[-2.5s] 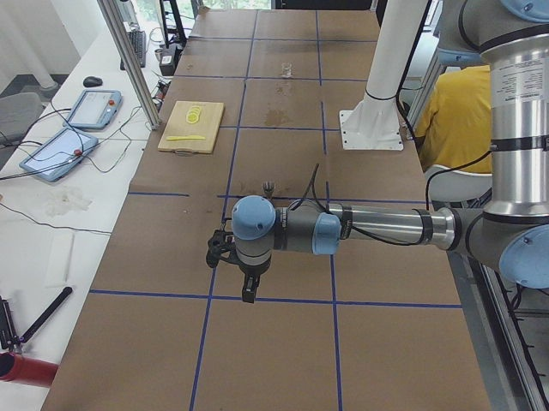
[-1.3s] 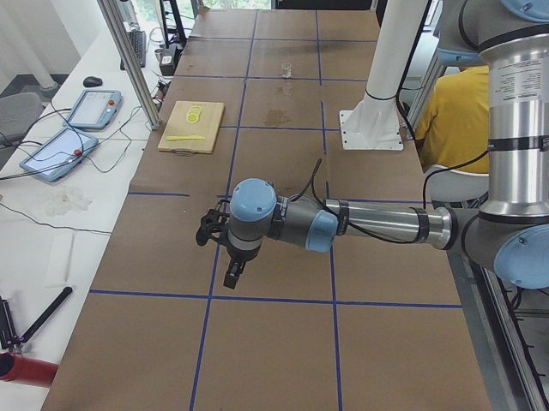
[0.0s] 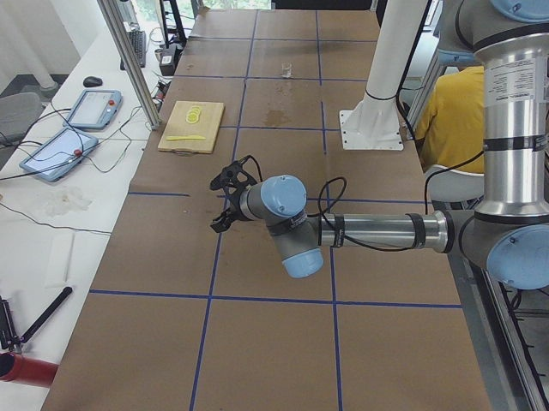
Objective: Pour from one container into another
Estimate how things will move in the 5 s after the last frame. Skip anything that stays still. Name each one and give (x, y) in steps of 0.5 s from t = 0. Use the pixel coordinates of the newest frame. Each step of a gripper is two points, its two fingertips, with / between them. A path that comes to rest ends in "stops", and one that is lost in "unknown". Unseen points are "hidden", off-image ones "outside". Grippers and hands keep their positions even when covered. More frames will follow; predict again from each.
robot's left gripper: (215, 224)/(238, 203) (228, 200)/(246, 180) (238, 193)/(254, 174) (250, 192)/(262, 173) (259, 194)/(270, 176) (263, 199)/(273, 181) (263, 204)/(272, 187) (263, 204)/(272, 188) (263, 202)/(269, 191) stops

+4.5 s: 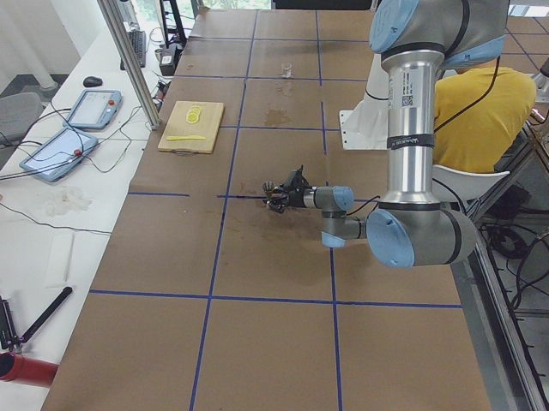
steel jigger: (269, 195) (269, 195) (271, 191) (275, 185) (279, 179) hidden hidden hidden hidden hidden hidden
robot's left gripper: (264, 201)/(269, 192) (264, 201)/(269, 192) (265, 198)/(268, 194) (268, 194)/(270, 190) (276, 184)/(279, 180) (272, 166)/(276, 164) (268, 145)/(273, 144) (262, 121)/(266, 121) (261, 104)/(266, 104) (268, 100)/(272, 100) (273, 101)/(277, 101)

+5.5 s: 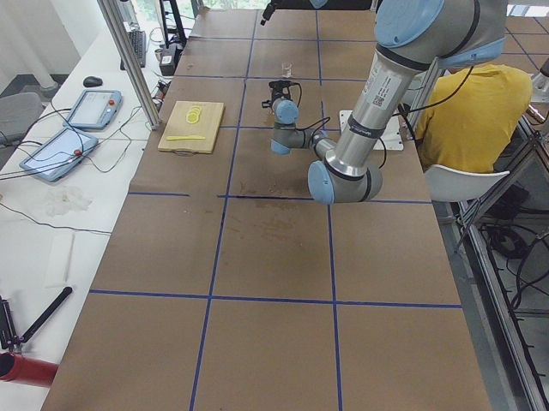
robot's right gripper: (263, 27)/(267, 23) (268, 45)/(273, 39) (277, 57)/(281, 49) (281, 65)/(284, 57) (283, 69)/(285, 60) (284, 74)/(286, 64) (284, 78)/(286, 68) (284, 78)/(285, 71) (283, 77)/(284, 71) (283, 73)/(283, 68) (281, 69)/(281, 63)

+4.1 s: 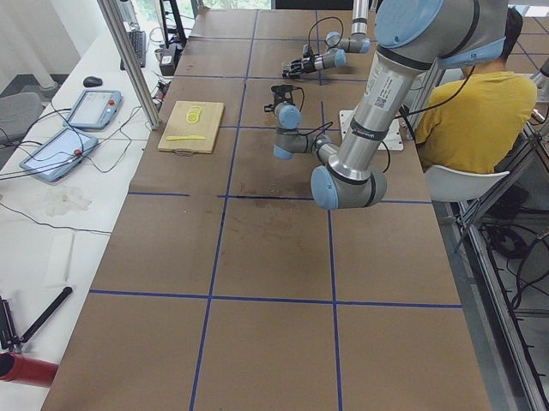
small clear glass cup: (287, 70) (285, 65) (284, 60) (282, 62) (279, 66) (276, 71) stops
robot's right gripper: (283, 76)/(284, 71) (283, 73)/(283, 67) (281, 69)/(281, 63) (278, 70)/(277, 64) (275, 74)/(274, 67) (272, 80)/(271, 71) stops

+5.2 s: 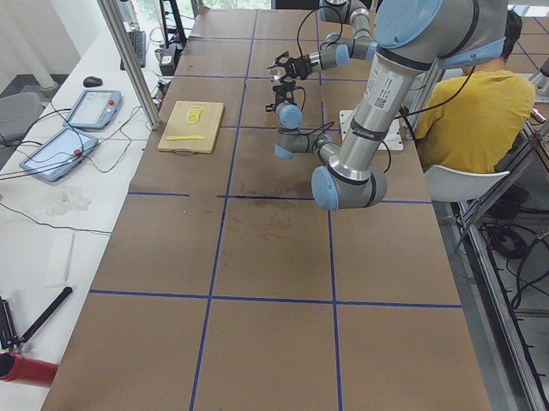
steel jigger: hidden hidden hidden hidden hidden hidden hidden hidden hidden (278, 105) (276, 119)
small clear glass cup: (275, 73) (275, 72) (275, 70) (275, 70) (275, 70) (275, 68) (276, 67) (275, 65) (272, 62) (270, 58) (269, 57)
robot's left gripper: (277, 105)/(281, 105) (277, 106)/(281, 106) (277, 105)/(281, 105) (277, 105)/(281, 105) (277, 105)/(281, 104) (277, 104)/(281, 104) (277, 104)/(281, 104) (277, 103)/(281, 103) (277, 105)/(281, 104) (276, 110)/(281, 109) (270, 127)/(274, 126)
robot's right gripper: (271, 82)/(268, 71) (272, 81)/(269, 71) (272, 80)/(269, 69) (272, 79)/(269, 69) (272, 79)/(269, 69) (272, 77)/(269, 67) (273, 77)/(270, 66) (272, 76)/(269, 66) (268, 71)/(266, 63) (265, 68)/(264, 60) (265, 67)/(264, 59)

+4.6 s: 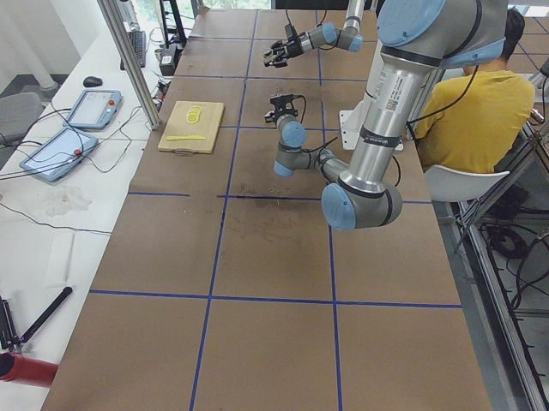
steel jigger: (278, 105) (275, 123) (272, 141) (269, 159) (273, 171) (279, 182) (278, 186) (275, 187) (275, 191) (275, 194) (274, 196)
robot's left gripper: (275, 113)/(279, 112) (270, 132)/(274, 130) (269, 151)/(274, 150) (269, 168)/(273, 165) (274, 176)/(278, 173) (278, 185)/(281, 181) (271, 189)/(274, 185) (271, 190)/(273, 186) (272, 192)/(274, 189) (272, 196)/(274, 192) (272, 197)/(274, 193)

